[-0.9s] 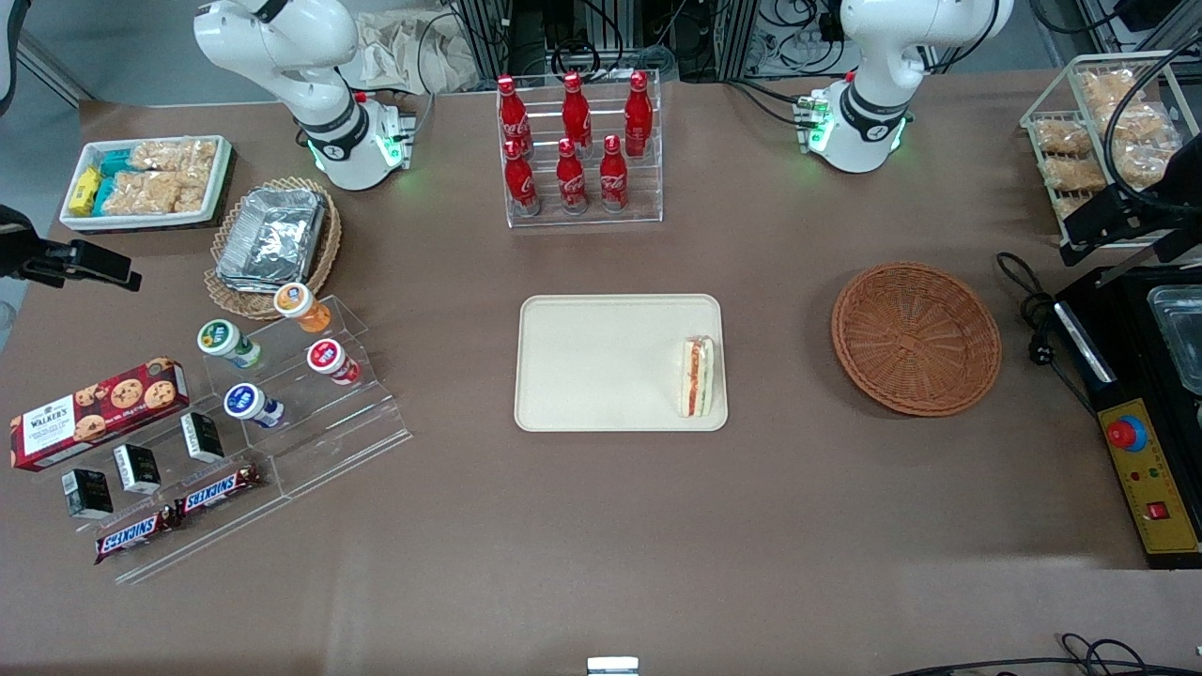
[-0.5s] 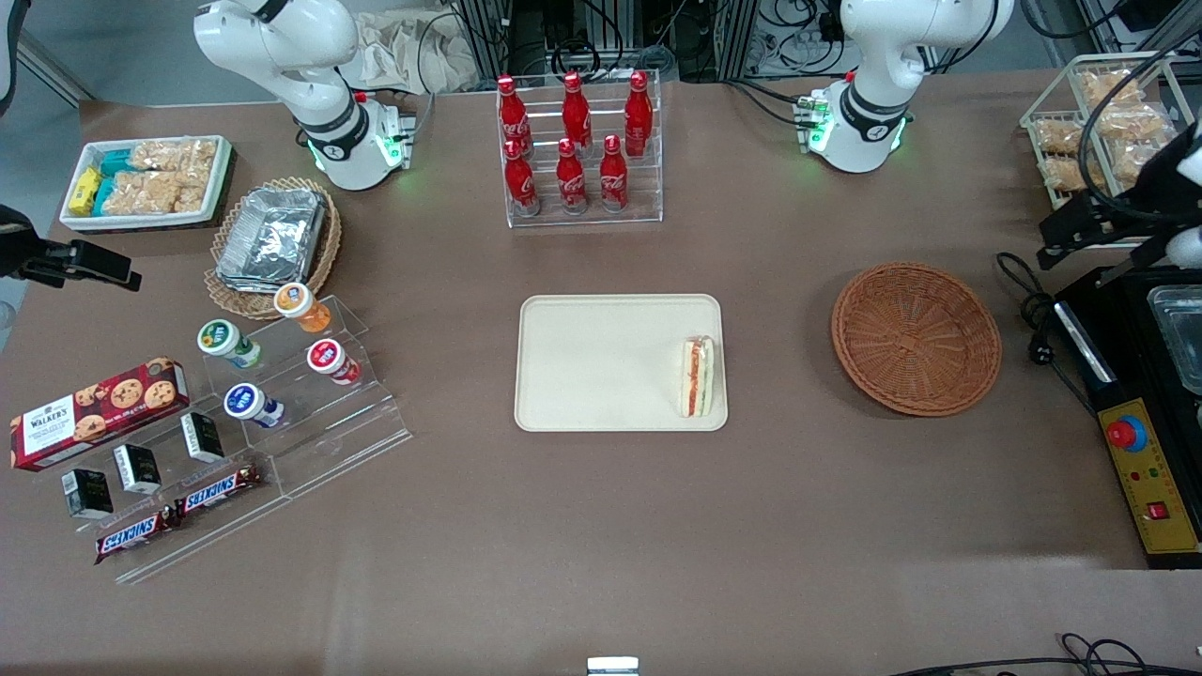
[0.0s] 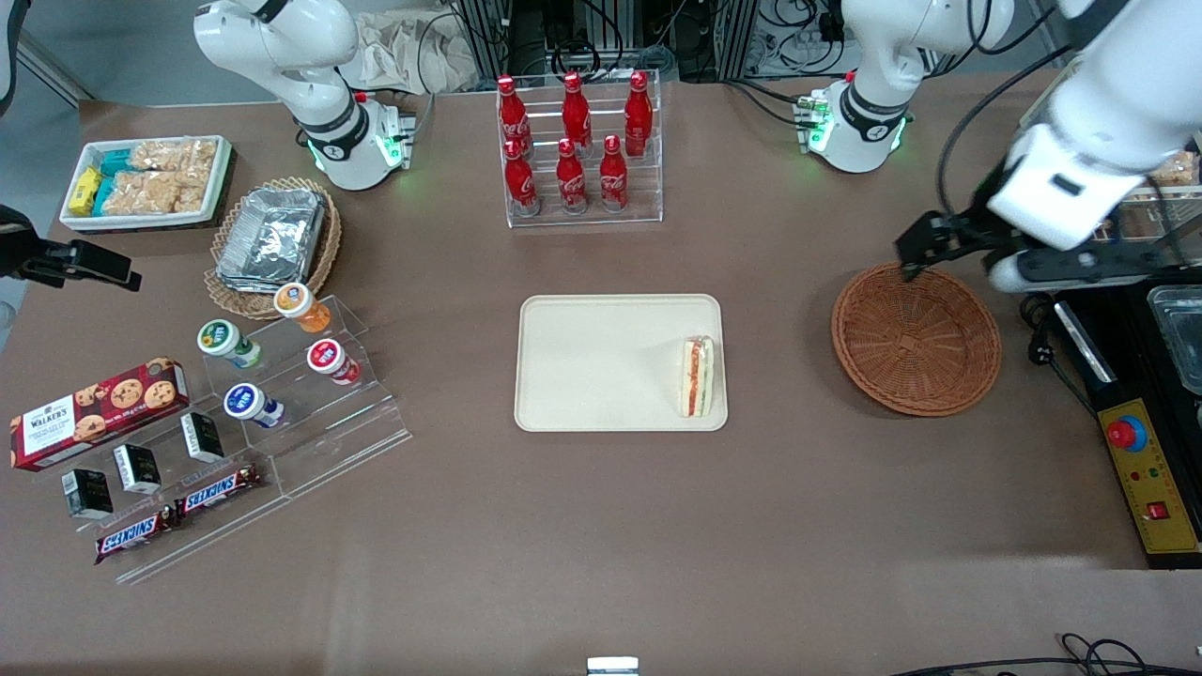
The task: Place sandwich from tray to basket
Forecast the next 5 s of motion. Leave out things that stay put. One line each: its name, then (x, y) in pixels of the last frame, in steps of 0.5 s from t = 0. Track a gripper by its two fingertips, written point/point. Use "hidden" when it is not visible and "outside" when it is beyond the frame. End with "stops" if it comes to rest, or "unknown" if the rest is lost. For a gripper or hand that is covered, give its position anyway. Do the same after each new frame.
triangular wrapped sandwich: (697, 377) (697, 377) (697, 377) (697, 377) (697, 377) (698, 381) (700, 391) (782, 380) (933, 368) (980, 362) (951, 362)
gripper: (901, 278)/(976, 272) (795, 327)/(863, 315) (717, 339)/(777, 332) (671, 352)/(725, 346) (666, 352)/(717, 348) (677, 358)/(712, 354) (684, 370)/(702, 366) (771, 349)/(783, 343) (926, 350)/(939, 342) (974, 347)/(985, 338) (951, 348)/(960, 339)

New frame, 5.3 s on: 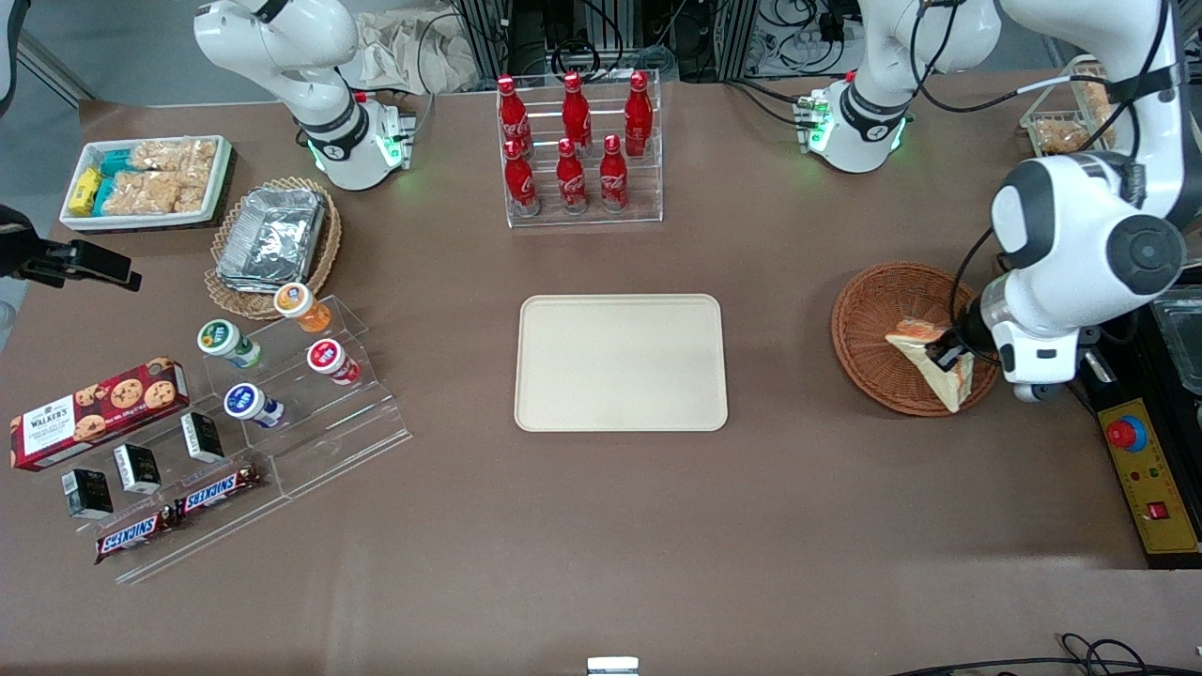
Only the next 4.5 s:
triangular wrapped sandwich: (933, 362) (921, 358) (919, 354) (917, 349) hidden (915, 344) stops
gripper: (930, 353)/(938, 343) (915, 348)/(921, 339) (915, 346)/(921, 338) (895, 349)/(905, 333) (868, 361)/(894, 324) (873, 338)/(908, 304) (912, 317)/(960, 282) (994, 287)/(1058, 255) (1090, 230)/(1174, 230) (1067, 220)/(1162, 224)

